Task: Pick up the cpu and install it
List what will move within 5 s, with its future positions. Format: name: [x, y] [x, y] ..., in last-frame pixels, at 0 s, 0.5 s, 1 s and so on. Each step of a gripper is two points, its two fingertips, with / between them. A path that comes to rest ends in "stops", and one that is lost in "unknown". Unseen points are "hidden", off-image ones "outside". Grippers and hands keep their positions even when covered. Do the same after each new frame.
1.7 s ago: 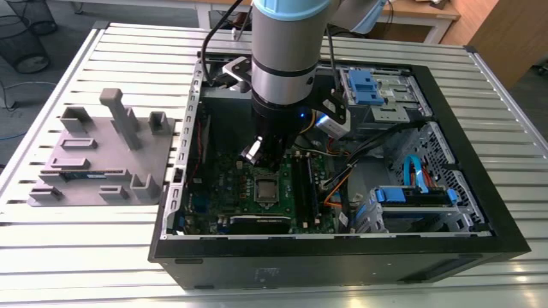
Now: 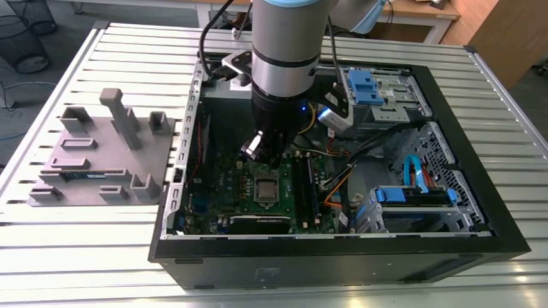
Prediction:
gripper: [276, 168]/[276, 168] [276, 167]/[276, 167] [276, 167]/[276, 167] [277, 164]/[276, 164] [277, 163]/[276, 163] [277, 161]/[277, 161] [278, 159]/[278, 159] [281, 157]/[281, 157] [284, 156]/[284, 156] stops

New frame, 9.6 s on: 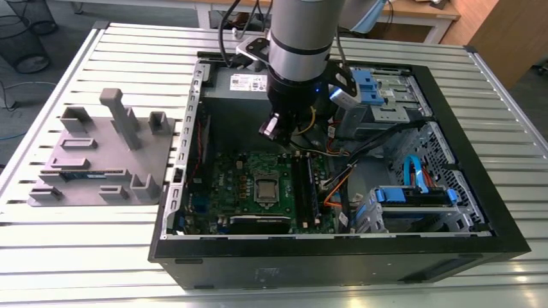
gripper: [286, 146]/[286, 146] [286, 147]/[285, 147] [286, 149]/[286, 149] [286, 151]/[286, 151] [286, 153]/[286, 153] [286, 155]/[286, 155] [286, 156]/[286, 157] [286, 159]/[286, 159] [286, 162]/[285, 162] stops

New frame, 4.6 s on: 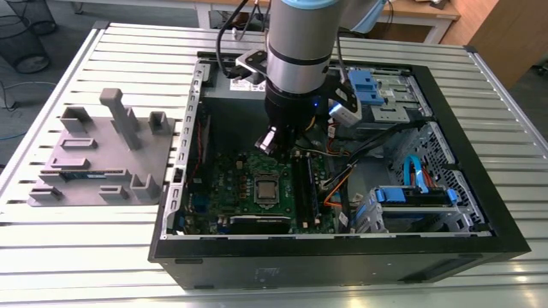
gripper: [285, 163]/[285, 163] [285, 163]/[285, 164] [285, 165]/[285, 166] [285, 168]/[285, 168] [285, 171]/[285, 171] [285, 174]/[284, 174] [284, 174]/[284, 175] stops

